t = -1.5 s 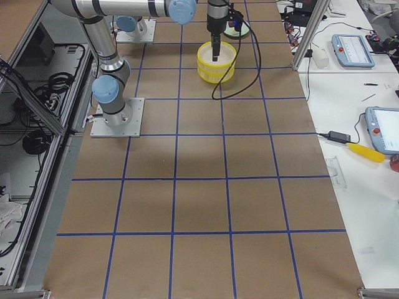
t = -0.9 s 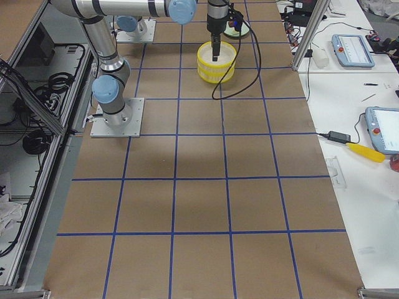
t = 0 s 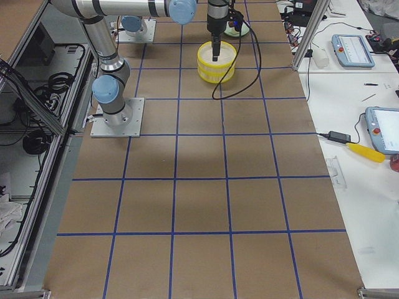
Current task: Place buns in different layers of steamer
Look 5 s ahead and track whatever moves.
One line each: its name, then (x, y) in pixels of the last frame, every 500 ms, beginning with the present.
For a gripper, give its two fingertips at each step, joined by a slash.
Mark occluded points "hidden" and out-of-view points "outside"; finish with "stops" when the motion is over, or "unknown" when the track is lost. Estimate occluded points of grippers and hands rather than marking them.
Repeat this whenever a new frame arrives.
robot's left gripper: outside/(234, 3) (238, 16)/(238, 23) (239, 24)/(239, 31) (238, 28)/(238, 33) (238, 30)/(238, 31) (238, 27)/(238, 28) (236, 19)/(236, 19) (234, 14)/(234, 15) (234, 14)/(234, 14) (234, 14)/(234, 14) (235, 10)/(235, 11)
robot's right gripper: (214, 48)/(215, 61) (214, 48)/(215, 61) (214, 48)/(215, 61) (214, 48)/(215, 61) (214, 48)/(214, 61) (214, 49)/(214, 62) (216, 55)/(215, 68) (222, 55)/(222, 67) (224, 54)/(224, 67) (223, 59)/(222, 72) (221, 62)/(220, 72)

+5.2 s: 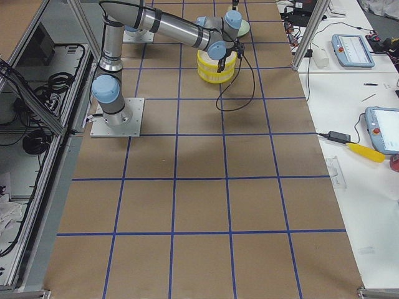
yellow steamer top layer: (216, 57) (217, 62) (219, 67) (219, 71) (218, 75) (217, 78) (216, 79) (217, 76) stops
robot's left gripper: (234, 10)/(235, 10) (234, 9)/(234, 10) (231, 12)/(231, 13) (227, 25)/(227, 26) (220, 45)/(220, 46) (221, 58)/(221, 58) (220, 57)/(220, 62) (222, 48)/(223, 56) (222, 46)/(223, 55) (221, 51)/(221, 56) (224, 43)/(225, 50)
robot's right gripper: (219, 66)/(219, 72) (219, 67)/(219, 68) (219, 70)/(219, 71) (218, 90)/(218, 91) (217, 96)/(217, 97) (217, 96)/(217, 97) (218, 95)/(218, 96) (218, 90)/(218, 92) stops

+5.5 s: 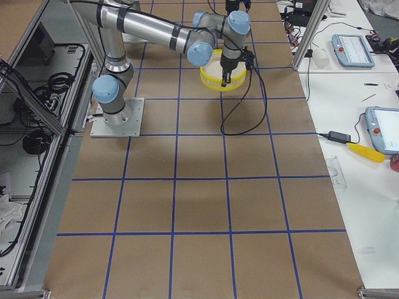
yellow steamer top layer: (223, 70) (222, 65) (221, 60) stops
robot's left gripper: (232, 21)/(234, 29) (233, 11)/(235, 18) (231, 15)/(233, 22) (233, 16)/(235, 23) (234, 16)/(236, 24) (233, 17)/(235, 25) (233, 21)/(234, 27) (233, 23)/(234, 26) (235, 20)/(235, 21) (233, 14)/(234, 15) (228, 17)/(228, 18)
robot's right gripper: (225, 81)/(225, 82) (229, 70)/(229, 71) (226, 65)/(226, 67) (221, 68)/(221, 69) (221, 67)/(221, 68) (221, 68)/(221, 70) (222, 68)/(222, 69) (222, 69)/(222, 70) (221, 70)/(221, 71) (221, 69)/(221, 72) (221, 61)/(221, 70)

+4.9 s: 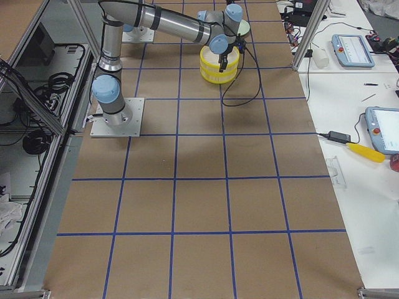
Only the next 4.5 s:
robot's left gripper: (230, 15)/(230, 16) (223, 26)/(223, 27) (220, 40)/(220, 41) (219, 47)/(220, 50) (220, 40)/(222, 47) (222, 21)/(224, 30) outside/(225, 0) outside stops
robot's right gripper: (220, 65)/(221, 72) (224, 55)/(225, 67) (225, 52)/(225, 65) stops

